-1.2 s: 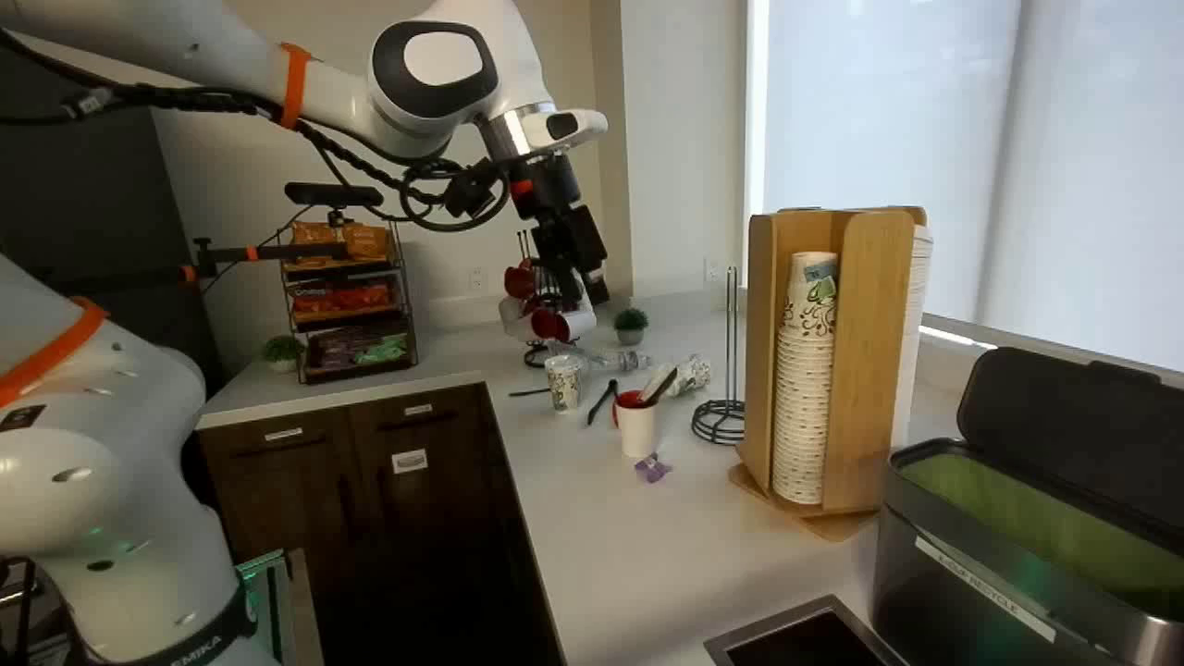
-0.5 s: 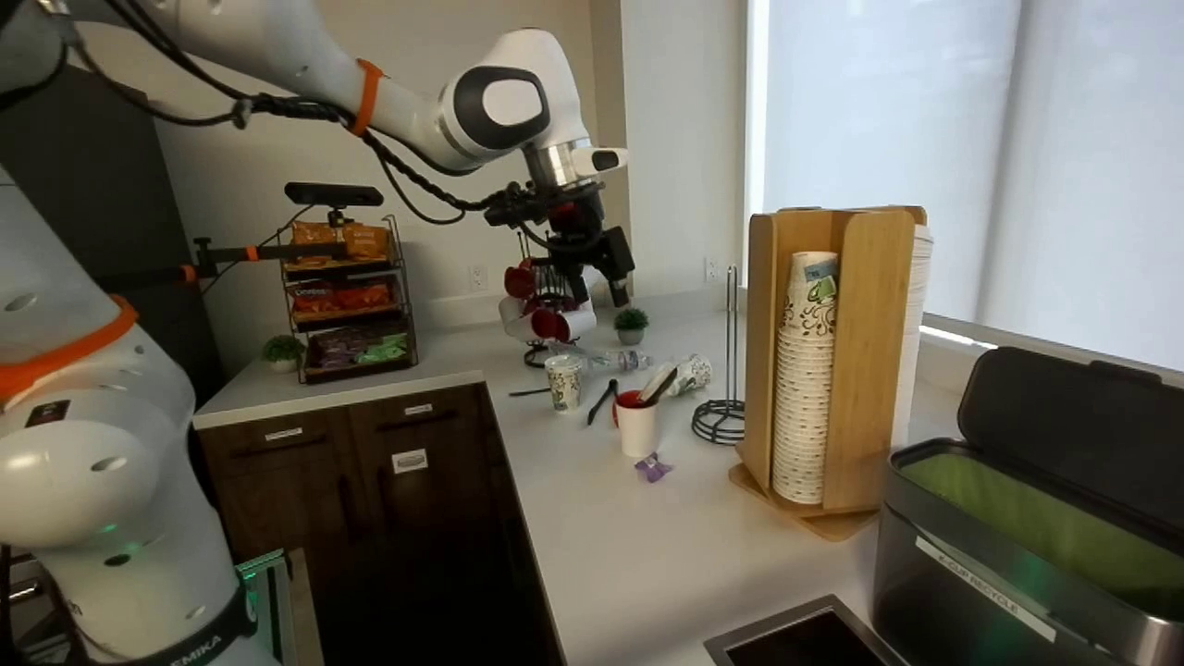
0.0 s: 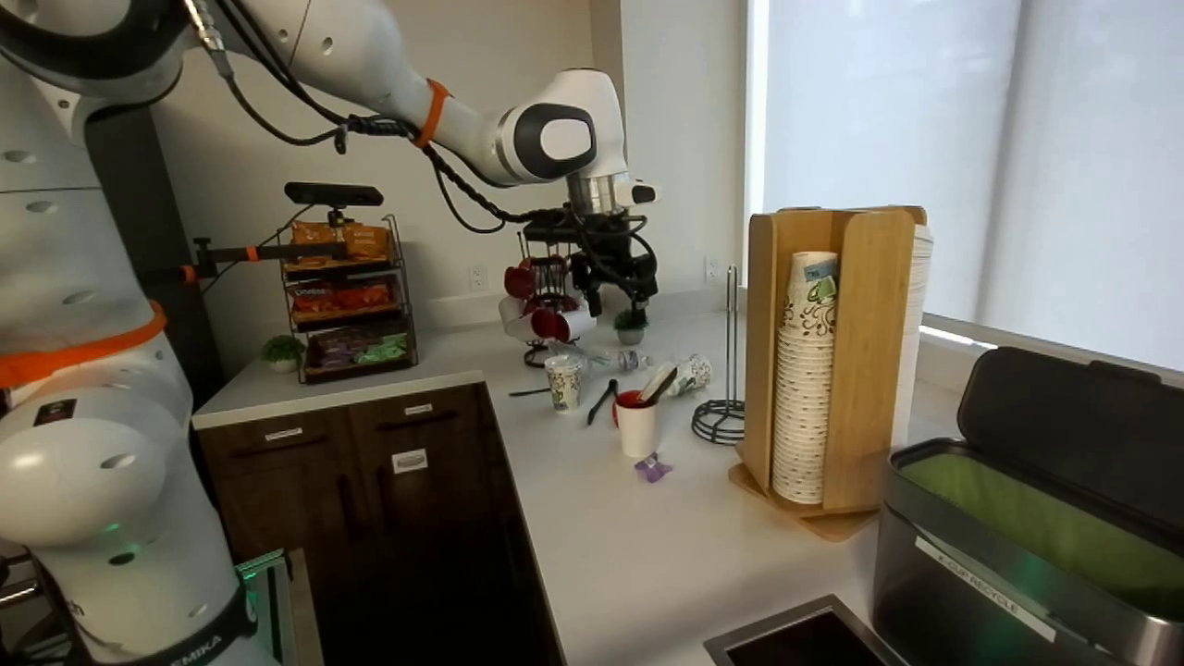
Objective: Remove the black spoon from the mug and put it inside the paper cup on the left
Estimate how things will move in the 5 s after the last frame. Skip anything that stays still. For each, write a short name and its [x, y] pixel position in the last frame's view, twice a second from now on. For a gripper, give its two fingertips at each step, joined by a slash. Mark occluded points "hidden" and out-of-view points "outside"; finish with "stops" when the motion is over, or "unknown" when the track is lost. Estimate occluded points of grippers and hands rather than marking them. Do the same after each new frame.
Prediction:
black plastic spoon: [638, 407] [638, 407] [638, 407] [638, 407] [638, 407] [638, 407] [630, 406] [616, 394] [605, 369] [596, 343] [590, 327]
gripper: [640, 324]/[599, 318] [630, 342]/[589, 332] [616, 374]/[576, 359] [622, 378]/[582, 364] [637, 401]/[597, 389] [633, 400]/[600, 391] [619, 405]/[608, 402] [609, 399]/[607, 399] [612, 367]/[610, 366] [604, 333]/[602, 332] [600, 326]/[597, 326]

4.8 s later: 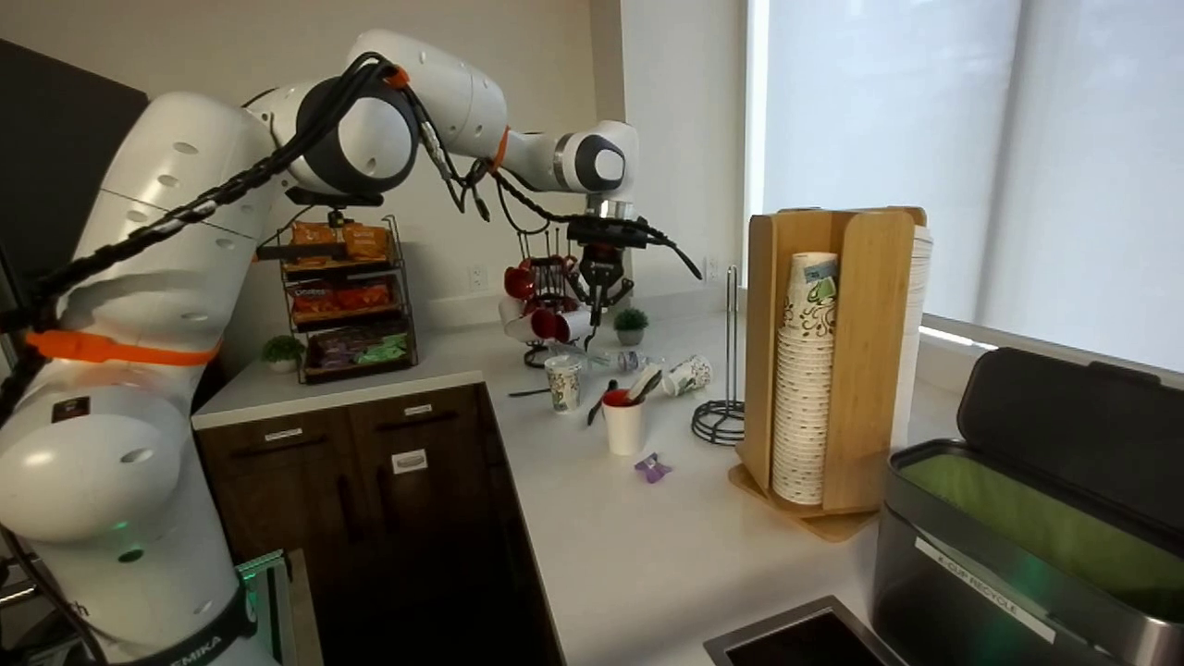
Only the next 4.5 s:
black plastic spoon: [590, 327] [589, 327] [574, 318] [570, 328] [573, 336] [571, 347] [567, 357] [564, 366] stops
gripper: [599, 326]/[596, 326] [599, 324]/[596, 324] [582, 316]/[580, 316] [581, 322]/[579, 322] [585, 325]/[583, 325] [582, 338]/[580, 338] [579, 347]/[577, 347] [572, 361]/[570, 362] [575, 357]/[573, 357] [572, 347]/[563, 348]

